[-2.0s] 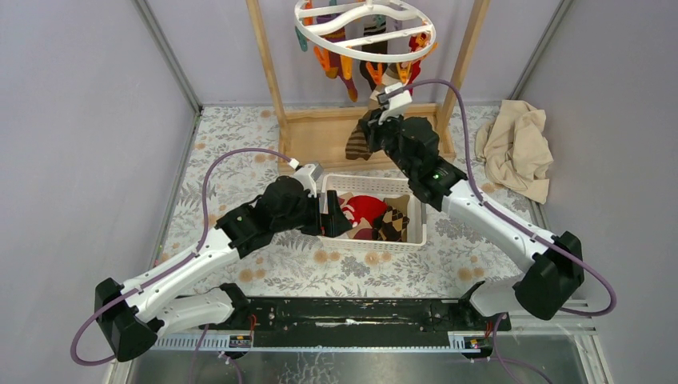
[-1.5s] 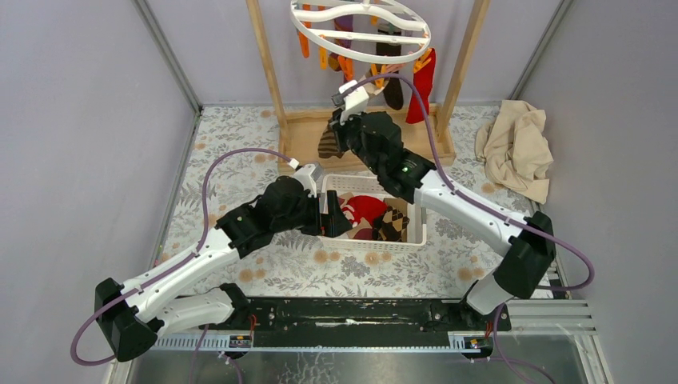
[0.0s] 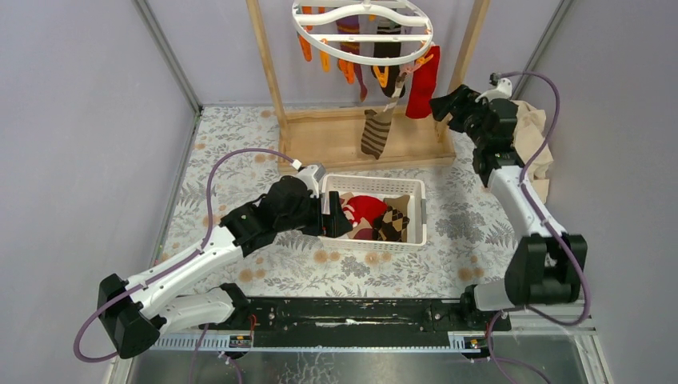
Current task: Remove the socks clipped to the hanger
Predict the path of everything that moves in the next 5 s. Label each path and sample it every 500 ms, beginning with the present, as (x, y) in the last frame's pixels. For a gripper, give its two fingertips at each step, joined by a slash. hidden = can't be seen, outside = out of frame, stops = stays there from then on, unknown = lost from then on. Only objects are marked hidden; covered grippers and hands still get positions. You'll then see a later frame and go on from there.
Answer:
white round clip hanger: (362, 30) (363, 29) (364, 29) (356, 29) (335, 31) stops
wooden stand: (367, 98) (366, 98) (366, 98) (358, 98) (343, 98) stops
brown and beige striped sock: (380, 121) (392, 118) (405, 116) (406, 116) (381, 122) (365, 120) (353, 124) (361, 120) stops
red sock: (423, 83) (417, 79) (411, 75) (406, 71) (398, 73) (402, 85) (380, 95) (397, 88) (390, 90) stops
dark brown sock with striped cuff: (388, 59) (380, 59) (373, 59) (370, 59) (370, 55) (387, 57) (386, 58) (388, 67) (382, 58) stops
purple striped sock: (351, 55) (340, 58) (330, 61) (323, 60) (327, 56) (346, 59) (352, 56) (350, 58) (343, 53) (344, 55) (354, 57)
robot's right gripper: (430, 101)/(449, 109) (421, 84)/(430, 91) (415, 78)/(419, 83) (405, 81)/(408, 85) (381, 106)/(386, 107) (366, 116)/(376, 113) (378, 112)/(393, 107) (396, 106)/(415, 106) (392, 90)/(407, 89) (389, 98)/(402, 96) (387, 104)/(398, 100)

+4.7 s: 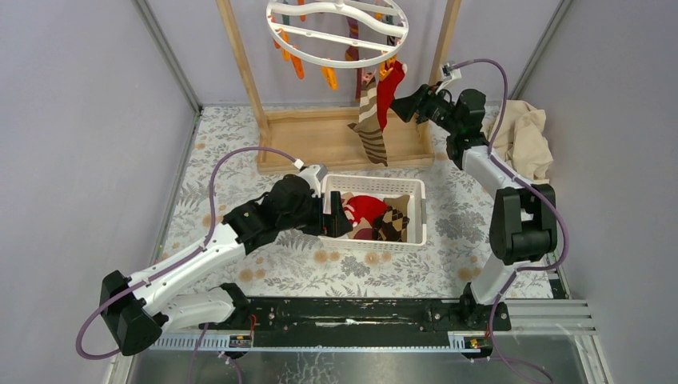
brown and beige striped sock: (369, 122) (364, 123) (360, 124) (357, 123) (362, 121) (354, 127) (324, 114) (297, 107) (298, 110) (298, 109) (294, 102)
red sock: (389, 92) (387, 94) (385, 95) (388, 94) (390, 95) (371, 107) (338, 110) (307, 116) (297, 115) (294, 114) (303, 114)
dark brown sock with striped cuff: (387, 58) (387, 58) (387, 58) (387, 58) (389, 56) (386, 63) (391, 78) (393, 82) (389, 89) (387, 94) (387, 97)
purple striped sock: (354, 57) (354, 57) (354, 57) (350, 57) (351, 58) (352, 58) (374, 62) (388, 66) (391, 68) (395, 72) (402, 77)
robot's left gripper: (328, 225)/(353, 229) (328, 225)/(354, 229) (329, 225)/(354, 229) (328, 225)/(354, 229) (328, 224)/(354, 229) (328, 223)/(353, 228) (326, 225)/(351, 230) (321, 226)/(346, 231) (313, 227)/(339, 233) (308, 229)/(334, 234) (306, 228)/(332, 234)
robot's right gripper: (388, 103)/(400, 99) (382, 108)/(393, 103) (365, 116)/(376, 109) (382, 97)/(383, 97) (390, 95)/(390, 95) (364, 108)/(364, 108) (333, 104)/(333, 103) (302, 108)/(302, 108) (290, 106)/(290, 105) (282, 102)/(283, 102) (282, 120)/(296, 106)

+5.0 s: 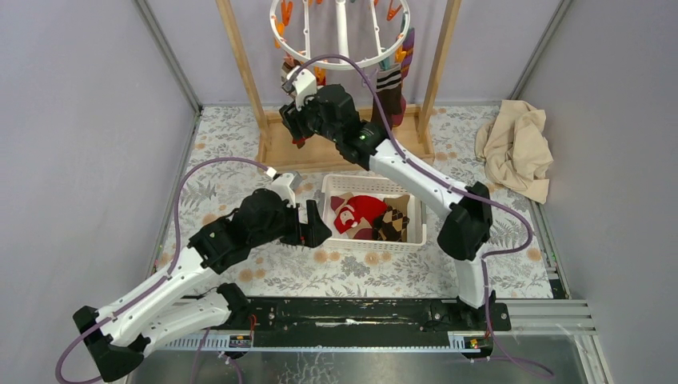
brown and beige striped sock: (293, 102) (298, 103) (308, 107) (315, 114) (328, 115) (317, 111) (305, 107) (293, 100) (289, 90) stops
red sock: (303, 114) (331, 110) (344, 113) (365, 107) (371, 105) (358, 110) (344, 115) (325, 115) (303, 102) (300, 97) (307, 100)
dark brown sock with striped cuff: (387, 98) (387, 95) (392, 94) (391, 91) (394, 87) (384, 98) (374, 109) (355, 121) (325, 125) (334, 118) (352, 116)
purple striped sock: (403, 77) (398, 71) (391, 64) (383, 62) (378, 55) (387, 61) (395, 66) (404, 76) (400, 91) stops
robot's left gripper: (306, 228)/(332, 234) (303, 228)/(329, 233) (304, 227)/(330, 230) (308, 228)/(334, 230) (313, 227)/(340, 229) (313, 225)/(340, 226) (313, 218)/(340, 220) (308, 214)/(335, 218) (291, 211)/(319, 214) (298, 196)/(329, 198) (325, 168)/(354, 173)
robot's right gripper: (283, 122)/(298, 108) (321, 146)/(338, 132) (386, 128)/(409, 122) (385, 112)/(405, 111) (386, 91)/(398, 92) (409, 98)/(409, 98) (402, 106)/(402, 106) (345, 127)/(345, 127) (297, 115)/(297, 115) (331, 114)/(331, 113) (339, 132)/(340, 132)

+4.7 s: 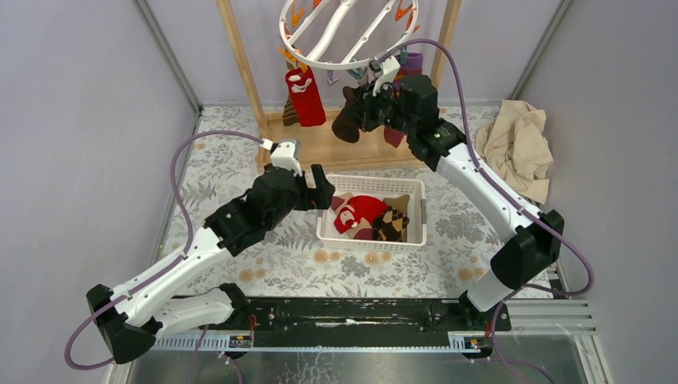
purple striped sock: (403, 100) (400, 91) (400, 85) (400, 84) (401, 88) (397, 93) (395, 97) (393, 100) (395, 100) (397, 97) (399, 95)
robot's left gripper: (304, 186)/(335, 188) (328, 162)/(357, 168) (332, 154)/(361, 163) (346, 148)/(354, 151) (352, 154)/(352, 154) (355, 152)/(355, 153) (352, 163)/(353, 163) (346, 161)/(347, 161) (351, 159)/(352, 159) stops
robot's right gripper: (342, 112)/(343, 111) (339, 139)/(339, 138) (338, 144)/(339, 143) (340, 145)/(340, 145) (346, 146)/(356, 141) (375, 128)/(393, 122) (375, 101)/(394, 94) (358, 90)/(374, 83) (343, 94)/(359, 88) (343, 79)/(360, 74) (343, 73)/(362, 68)

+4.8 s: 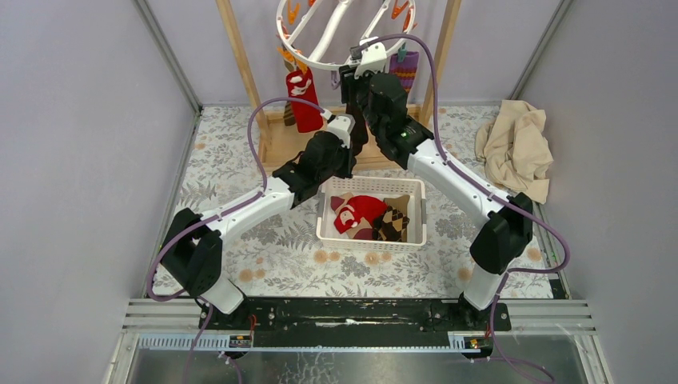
robot's left gripper: (354, 159)/(354, 159) (354, 159)/(354, 160) (353, 158)/(354, 158) (352, 156)/(353, 157) (349, 156)/(350, 156) (348, 155)/(349, 155) (354, 152)/(355, 153) (359, 156)/(360, 156) (365, 160)/(366, 160) (368, 163)/(368, 163) (378, 160)/(384, 162)
robot's right gripper: (343, 75)/(361, 70) (347, 71)/(356, 69) (344, 72)/(357, 69) (345, 73)/(371, 67) (365, 71)/(383, 67) (360, 76)/(384, 70) (358, 79)/(382, 73) (392, 104)/(416, 104) (372, 148)/(387, 151) (364, 143)/(376, 148) (363, 144)/(374, 150)

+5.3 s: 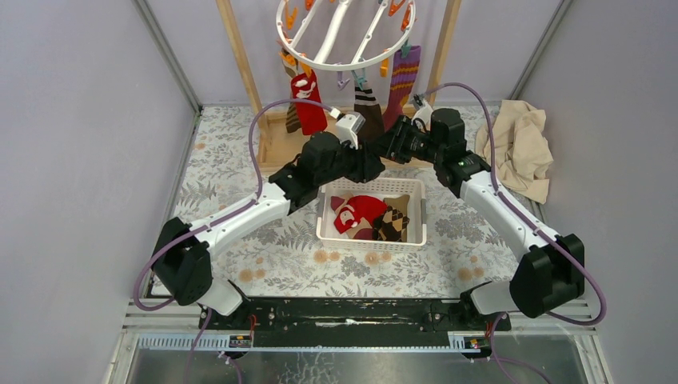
dark brown sock with striped cuff: (369, 121) (368, 121) (372, 127) (376, 135) (378, 135) (378, 134) (375, 133) (371, 132) stops
robot's left gripper: (378, 163)/(385, 166) (371, 163)/(388, 169) (344, 146)/(369, 153) (359, 113)/(386, 113) (352, 96)/(380, 90) (351, 88)/(377, 81) (345, 91)/(372, 84) (327, 100)/(353, 93) (343, 90)/(370, 82) (351, 85)/(379, 76) (347, 82)/(375, 73)

